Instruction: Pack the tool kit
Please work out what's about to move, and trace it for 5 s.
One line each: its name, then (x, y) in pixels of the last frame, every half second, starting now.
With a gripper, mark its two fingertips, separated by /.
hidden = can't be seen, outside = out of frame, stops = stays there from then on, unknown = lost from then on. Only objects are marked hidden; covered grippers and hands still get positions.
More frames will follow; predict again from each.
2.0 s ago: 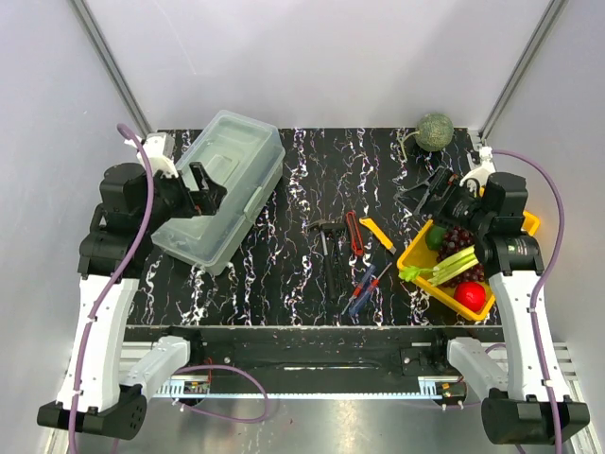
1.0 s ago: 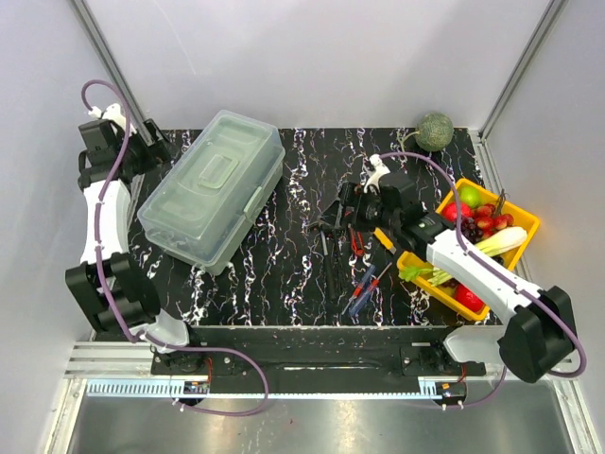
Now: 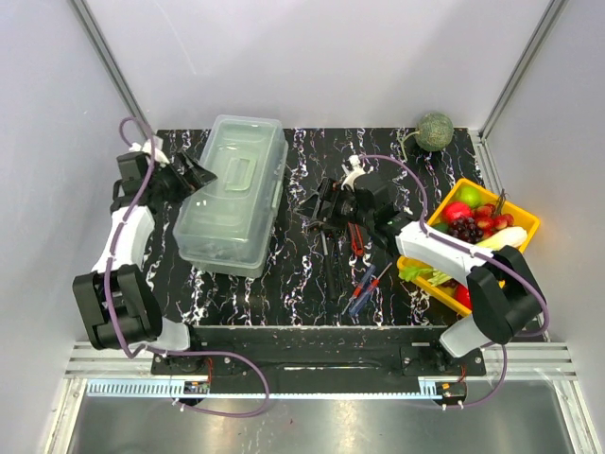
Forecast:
green toolbox with clear lid: (233, 196) (248, 194) stops
robot's left gripper: (195, 190)/(215, 176) (187, 187)/(211, 171) (160, 172)/(188, 158) (176, 182)/(202, 169) (192, 196)/(213, 179) (195, 192)/(214, 176) (196, 189)/(216, 173) (196, 188)/(216, 172) stops
robot's right gripper: (296, 210)/(315, 216) (306, 205)/(328, 213) (298, 195)/(312, 205) (289, 184)/(296, 197) (289, 190)/(293, 203) (289, 192)/(291, 205) (290, 194)/(291, 203) (290, 194)/(291, 203) (291, 193)/(295, 203) (294, 193)/(298, 203) (299, 192)/(300, 203)

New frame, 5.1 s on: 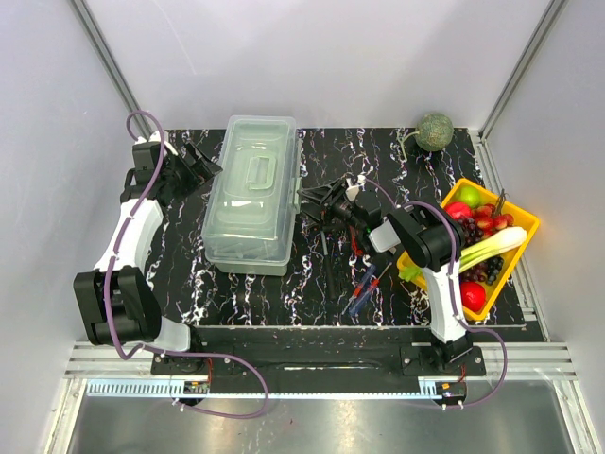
robot's right gripper: (300, 192)/(300, 203) (299, 191)/(299, 203) (295, 190)/(299, 203) (289, 186)/(292, 197) (292, 183)/(293, 195) (296, 185)/(299, 196) (300, 187)/(306, 198) (302, 177)/(307, 188) (302, 184)/(310, 198) (301, 185)/(302, 197) (301, 188)/(302, 197)

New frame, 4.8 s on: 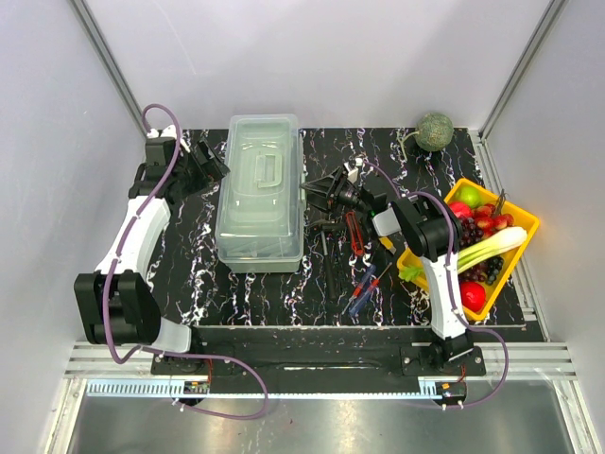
green toolbox with clear lid: (261, 194) (261, 194) (261, 194) (262, 195) (262, 195) (262, 195) (262, 195) (262, 195) (262, 195) (270, 196) (276, 194)
robot's left gripper: (204, 184)/(229, 170) (203, 183)/(229, 169) (203, 184)/(229, 169) (205, 185)/(230, 170) (204, 186)/(229, 170) (200, 190)/(230, 177) (246, 165)/(265, 160) (271, 169)/(285, 164) (277, 168)/(294, 162) (286, 167)/(297, 158) (289, 162)/(298, 152)
robot's right gripper: (301, 188)/(301, 197) (302, 188)/(306, 197) (305, 185)/(308, 195) (310, 187)/(310, 199) (316, 190)/(318, 211) (324, 189)/(337, 205) (327, 191)/(346, 202) (331, 211)/(351, 222) (332, 214)/(352, 225) (326, 192)/(346, 202) (308, 176)/(317, 180)

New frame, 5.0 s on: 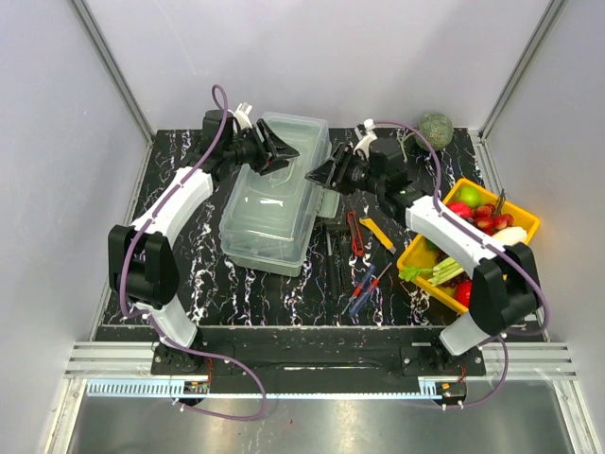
green toolbox with clear lid: (276, 194) (274, 193) (274, 193) (274, 193) (274, 193) (274, 193) (275, 193) (279, 190) (281, 189) (277, 186) (259, 180)
robot's left gripper: (289, 162)/(298, 152) (287, 162)/(295, 153) (287, 162)/(295, 153) (281, 169)/(297, 159) (261, 168)/(284, 167) (264, 166)/(280, 167) (270, 167)/(271, 168) (266, 161)/(267, 160) (263, 158)/(264, 157) (252, 157)/(254, 157) (201, 157)/(202, 156)
robot's right gripper: (307, 177)/(317, 180) (304, 174)/(307, 175) (301, 168)/(301, 168) (294, 163)/(294, 163) (287, 159)/(293, 161) (281, 154)/(292, 158) (295, 159)/(308, 163) (333, 224)/(353, 231) (329, 232)/(343, 237) (321, 227)/(324, 228) (317, 216)/(318, 216)

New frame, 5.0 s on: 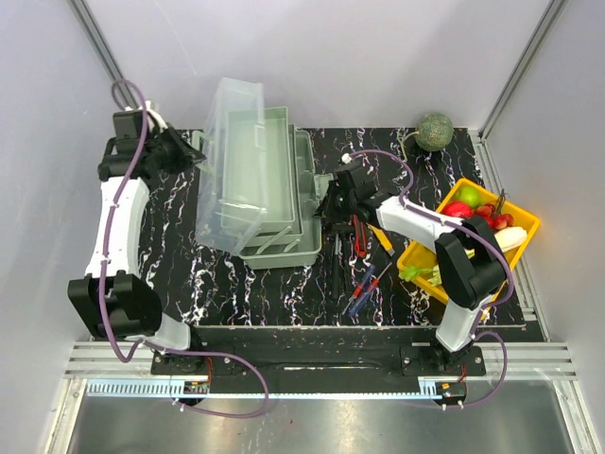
green toolbox with clear lid: (259, 180) (243, 178) (237, 174) (234, 174) (233, 174) (233, 174) (234, 174) (235, 172) (235, 171) (241, 176) (241, 180)
robot's left gripper: (200, 157)/(201, 156) (170, 173)/(171, 172) (163, 168)/(168, 160) (154, 181)/(163, 168) (149, 203)/(155, 196) (139, 221)/(144, 216) (134, 233)/(139, 229) (137, 231)/(141, 228) (132, 241)/(135, 239) (130, 247)/(131, 246) (100, 235)/(107, 223)
robot's right gripper: (317, 215)/(318, 216) (316, 212)/(317, 212) (316, 206)/(317, 207) (316, 206)/(317, 207) (316, 206)/(317, 207) (317, 205)/(318, 205) (317, 204)/(317, 205) (318, 200)/(319, 200) (321, 199)/(321, 200) stops

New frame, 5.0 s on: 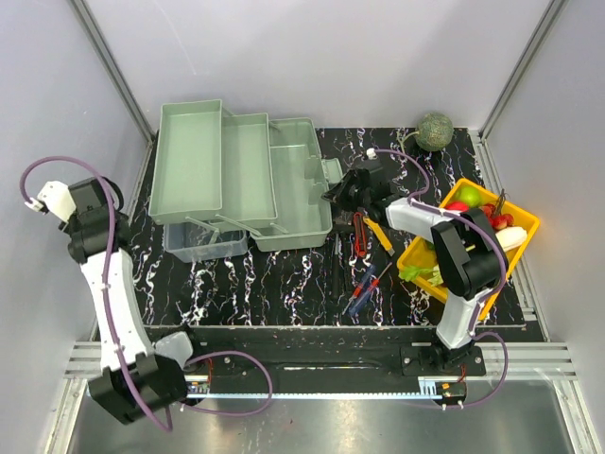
black mallet: (346, 253) (346, 253) (346, 253) (346, 253) (346, 253) (346, 252) (342, 199) (290, 185) (279, 195) (275, 202) (274, 205)
robot's left gripper: (99, 235)/(107, 223) (132, 213)/(153, 194) (189, 201)/(215, 199) (207, 209)/(229, 211) (210, 214)/(233, 217) (202, 218)/(228, 220) (190, 217)/(219, 217) (187, 217)/(217, 216) stops
robot's right gripper: (325, 199)/(326, 199) (310, 207)/(318, 212) (333, 209)/(362, 215) (349, 259)/(362, 260) (343, 258)/(350, 258) (350, 254)/(350, 254) (342, 203)/(342, 203) (289, 185)/(289, 185) (280, 197)/(280, 197) (269, 203)/(281, 205) (284, 202)/(286, 202)

